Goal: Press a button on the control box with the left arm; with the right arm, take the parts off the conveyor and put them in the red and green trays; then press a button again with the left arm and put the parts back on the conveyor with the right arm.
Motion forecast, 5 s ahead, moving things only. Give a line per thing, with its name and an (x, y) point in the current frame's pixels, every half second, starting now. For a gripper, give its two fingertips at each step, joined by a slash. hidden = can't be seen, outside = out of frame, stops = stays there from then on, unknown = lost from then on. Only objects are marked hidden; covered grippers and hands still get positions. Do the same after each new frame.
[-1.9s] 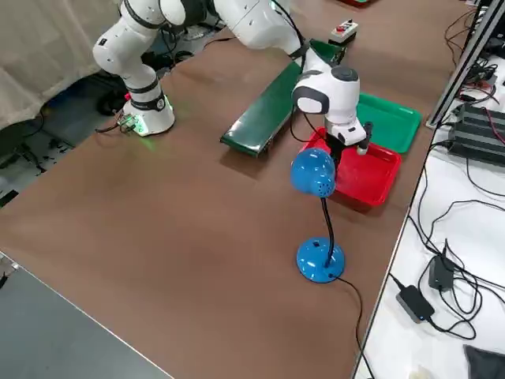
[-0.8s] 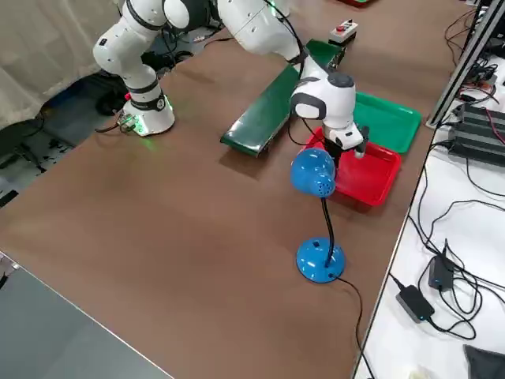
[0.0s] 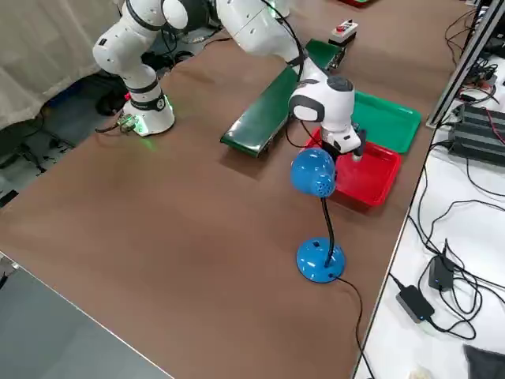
red-capped push button part: hidden hidden (327, 143) (315, 136) (296, 124) (277, 113) (267, 113) (263, 121) (261, 124) stops
robot's right gripper: (329, 179)/(332, 169) (327, 175)/(328, 169) (325, 165)/(326, 159) (315, 118)/(318, 112) (277, 98)/(280, 92) (268, 112)/(270, 106) (270, 122)/(273, 116) (263, 127)/(266, 122) (261, 129)/(264, 123) (261, 131)/(268, 116) (305, 108)/(312, 92)

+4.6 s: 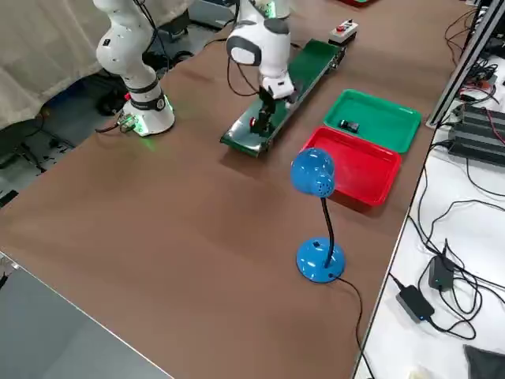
robot's right gripper: (265, 129)/(273, 113) (314, 106)/(322, 91) (335, 115)/(347, 102) (342, 119)/(354, 106) (346, 125)/(357, 112) (350, 128)/(360, 114) (350, 128)/(360, 115) (349, 130)/(358, 117) (351, 129)/(357, 120) stops

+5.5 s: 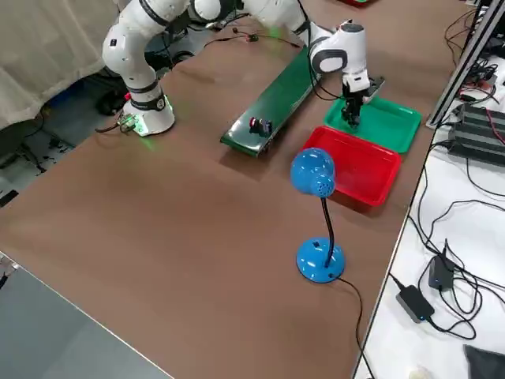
green-capped push button part: (350, 118) (343, 84) (331, 77) (319, 69) (307, 62) (308, 66) stops
robot's right gripper: (351, 124)/(357, 117) (345, 91)/(350, 86) (318, 65)/(324, 60) (310, 63)/(316, 58) (309, 69)/(315, 64) (310, 71)/(316, 65) (309, 73)/(321, 62) (335, 70)/(346, 60) (345, 75)/(359, 62) (320, 72)/(336, 57) (296, 45)/(313, 27)

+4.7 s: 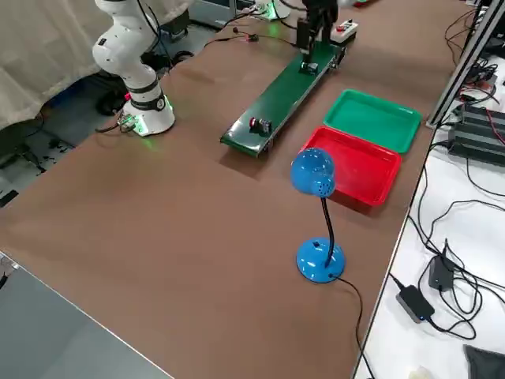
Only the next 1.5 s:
robot's right gripper: (309, 63)/(326, 47) (289, 45)/(305, 28) (284, 50)/(300, 33) (279, 57)/(296, 40)

